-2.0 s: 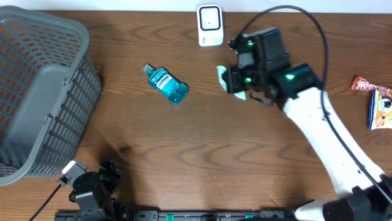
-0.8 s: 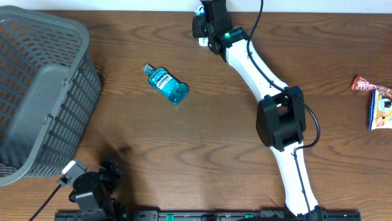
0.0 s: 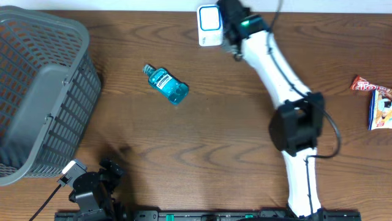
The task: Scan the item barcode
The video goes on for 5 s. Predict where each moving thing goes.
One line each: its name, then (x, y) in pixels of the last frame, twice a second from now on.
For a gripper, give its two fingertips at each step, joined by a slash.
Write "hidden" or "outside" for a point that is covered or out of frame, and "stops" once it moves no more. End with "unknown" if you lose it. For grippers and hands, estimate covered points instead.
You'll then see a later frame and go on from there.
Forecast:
pale teal wipes packet: hidden (328, 82) (348, 97) (355, 104) stops
blue Listerine mouthwash bottle: (167, 85) (167, 85) (167, 85) (167, 85) (167, 85) (167, 85) (164, 87) (164, 87) (184, 97) (204, 108) (208, 111)
blue-edged snack bag: (382, 110) (382, 110) hidden (387, 118) stops
robot's right gripper: (246, 42)/(246, 42) (335, 69)/(335, 69) (349, 78)/(363, 86) (257, 39)/(286, 45) (169, 66)/(191, 51) (147, 79)/(165, 61) (146, 87)/(164, 70) (150, 88)/(165, 73) (156, 87)/(168, 76) (189, 103)/(202, 93) (192, 114)/(213, 99)

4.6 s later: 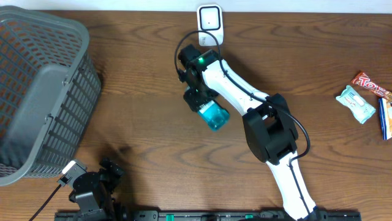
blue Listerine mouthwash bottle: (208, 110) (208, 111) (209, 113) (208, 113) (207, 112) (203, 109) (200, 105) (196, 101) (189, 91) (182, 83) (182, 85)
robot's right gripper: (194, 108)/(207, 98) (191, 113)/(213, 98) (185, 107)/(205, 92) (190, 105)/(199, 98) (190, 98)/(194, 95) (182, 78)/(187, 74) (184, 83)/(189, 79) (185, 85)/(190, 81) (190, 92)/(195, 88) (182, 77)/(187, 73) (180, 78)/(185, 74)

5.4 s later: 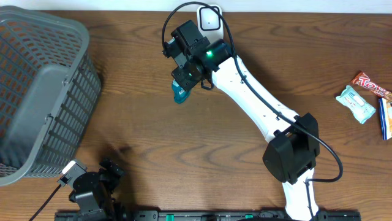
blue Listerine mouthwash bottle: (182, 88) (182, 88) (182, 88) hidden hidden hidden hidden (176, 94) stops
robot's right gripper: (178, 81)/(187, 73) (176, 83)/(192, 70) (174, 62)/(206, 63) (156, 73)/(187, 77) (167, 76)/(191, 80) (176, 81)/(184, 81) (181, 96)/(187, 90) (170, 89)/(175, 82) (166, 91)/(176, 79) (161, 89)/(180, 64) (159, 72)/(182, 47)

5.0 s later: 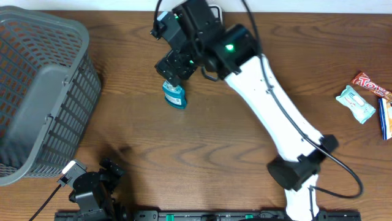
blue Listerine mouthwash bottle: (175, 94) (175, 94) (175, 94) (175, 94) (175, 104) (178, 97) (193, 89) (206, 88) hidden hidden hidden
robot's right gripper: (159, 72)/(182, 47) (161, 95)/(179, 72) (162, 96)/(177, 77) (163, 96)/(173, 83) (169, 98)/(174, 92) (166, 92)/(171, 87) (198, 71)/(202, 70) (211, 74)/(214, 73) (222, 66)/(227, 65) (216, 29)/(224, 24) outside

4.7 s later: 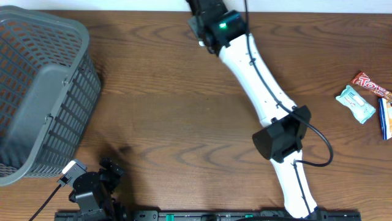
pale teal wipes packet: (355, 104) (355, 104) (355, 104) (355, 104) (355, 104) (360, 113) (363, 120) (363, 121) stops
blue Listerine mouthwash bottle: hidden (208, 17) (211, 21) (219, 27) (271, 41) hidden hidden hidden (367, 84) stops
robot's right gripper: (204, 14)/(212, 9) outside (198, 21)/(201, 16) (204, 20)/(207, 15) (265, 27)/(270, 21) (343, 54)/(352, 52) (342, 34)/(376, 38) (312, 22)/(351, 34) (304, 46)/(345, 56) (338, 77)/(387, 86) (352, 120)/outside

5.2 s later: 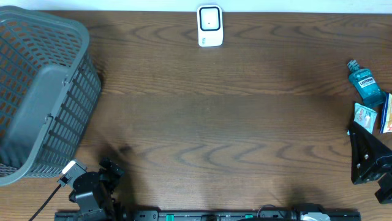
robot's left gripper: (84, 183)/(104, 159) (84, 183)/(104, 159) (84, 183)/(104, 159) (84, 183)/(104, 159) (84, 183)/(104, 159) (84, 183)/(104, 159) (84, 183)/(104, 159) (84, 183)/(104, 159) (78, 155)/(97, 134) (91, 131)/(115, 119) (103, 129)/(132, 124)
robot's right gripper: (352, 121)/outside (342, 130)/outside (312, 142)/(367, 125) (293, 129)/(339, 116) (296, 118)/(335, 115) (295, 123)/(329, 126) stops

